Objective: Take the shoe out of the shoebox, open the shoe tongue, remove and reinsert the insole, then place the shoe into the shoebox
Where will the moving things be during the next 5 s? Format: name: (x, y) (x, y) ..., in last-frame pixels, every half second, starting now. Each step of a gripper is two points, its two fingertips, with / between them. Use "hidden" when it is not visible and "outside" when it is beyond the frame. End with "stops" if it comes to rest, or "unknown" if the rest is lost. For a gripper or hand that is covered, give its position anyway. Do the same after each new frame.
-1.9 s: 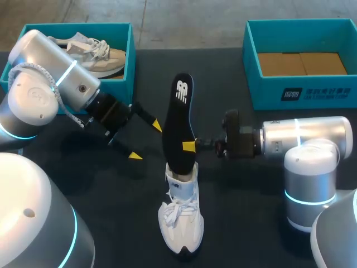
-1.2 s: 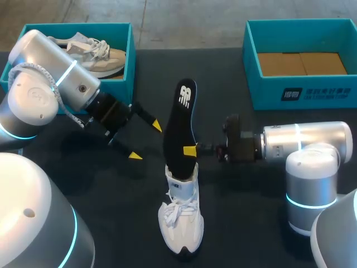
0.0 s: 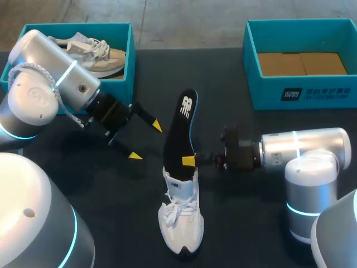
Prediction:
robot's right gripper: (183, 162)/(183, 161) (181, 165)/(181, 165) (182, 165)/(182, 165) (182, 166)/(182, 166) (184, 166)/(184, 166) (185, 166)/(185, 165) (185, 164)/(185, 164) (184, 164)/(184, 163) (182, 161)/(183, 159) (180, 158)/(180, 155) (176, 155)/(177, 153)

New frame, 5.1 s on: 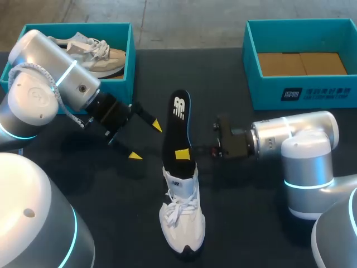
black insole: (178, 141) (177, 140) (178, 140) (178, 140) (179, 142) (180, 147) (180, 151) stops
robot's right gripper: (175, 156)/(176, 153) (174, 153)/(174, 151) (174, 155)/(174, 154) (173, 155)/(173, 155) (175, 157)/(175, 156) (176, 161)/(176, 161) (177, 166)/(177, 166) (175, 166)/(175, 165) (173, 162)/(173, 161) (170, 159)/(170, 158) (170, 158)/(170, 158)

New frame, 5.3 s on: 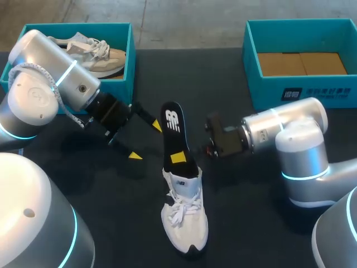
black insole: (178, 152) (179, 160) (180, 162) (179, 161) (179, 161) (180, 163) (180, 166) (180, 168) (180, 171) (181, 175) (181, 179)
robot's right gripper: (171, 160)/(171, 160) (173, 167)/(173, 167) (173, 170)/(173, 169) (171, 164)/(171, 162) (169, 158)/(169, 158) (170, 160)/(170, 160) (172, 168)/(172, 168) (171, 167)/(172, 166) (169, 160)/(170, 159) (169, 160)/(169, 159) (170, 167)/(170, 167)

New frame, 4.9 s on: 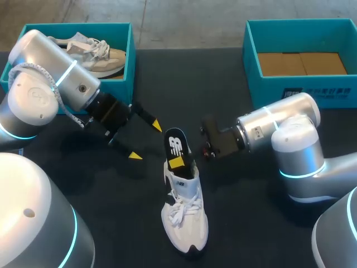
black insole: (181, 178) (182, 183) (182, 183) (182, 183) (182, 183) (182, 190) (183, 192) (183, 190) (183, 188) (184, 190) (184, 194)
robot's right gripper: (170, 165)/(170, 165) (171, 172)/(171, 171) (170, 167)/(170, 165) (168, 161)/(169, 159) (169, 159)/(169, 159) (170, 166)/(170, 166) (171, 168)/(171, 167) (171, 163)/(172, 161) (173, 160)/(173, 159) (173, 163)/(173, 163) (174, 173)/(174, 173)

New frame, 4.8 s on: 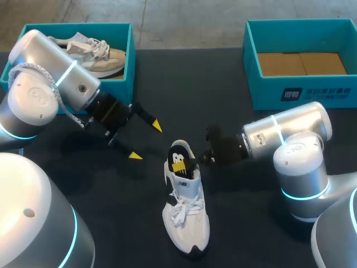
robot's right gripper: (173, 169)/(174, 169) (173, 169)/(174, 169) (172, 163)/(176, 161) (176, 163)/(179, 161) (175, 164)/(175, 164) (173, 173)/(174, 173) (172, 170)/(175, 169) (169, 162)/(175, 160) (174, 161)/(178, 160) (178, 160)/(179, 160) (175, 166)/(176, 166)

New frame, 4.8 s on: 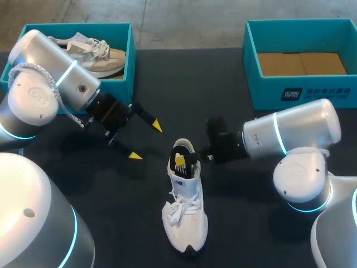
robot's left gripper: (159, 132)/(142, 157) (159, 132)/(142, 157) (159, 132)/(142, 157) (159, 132)/(142, 157) (159, 132)/(142, 157) (159, 132)/(142, 157) (159, 132)/(142, 157) (153, 123)/(136, 147) (144, 120)/(127, 145) (137, 116)/(119, 140) (114, 110)/(95, 134)
robot's right gripper: (176, 163)/(177, 163) (175, 172)/(176, 172) (173, 166)/(177, 164) (172, 158)/(180, 155) (175, 156)/(185, 152) (185, 155)/(195, 152) (191, 153)/(191, 153) (192, 153)/(192, 153) (193, 153)/(193, 153) (189, 151)/(189, 151) (177, 150)/(177, 150)

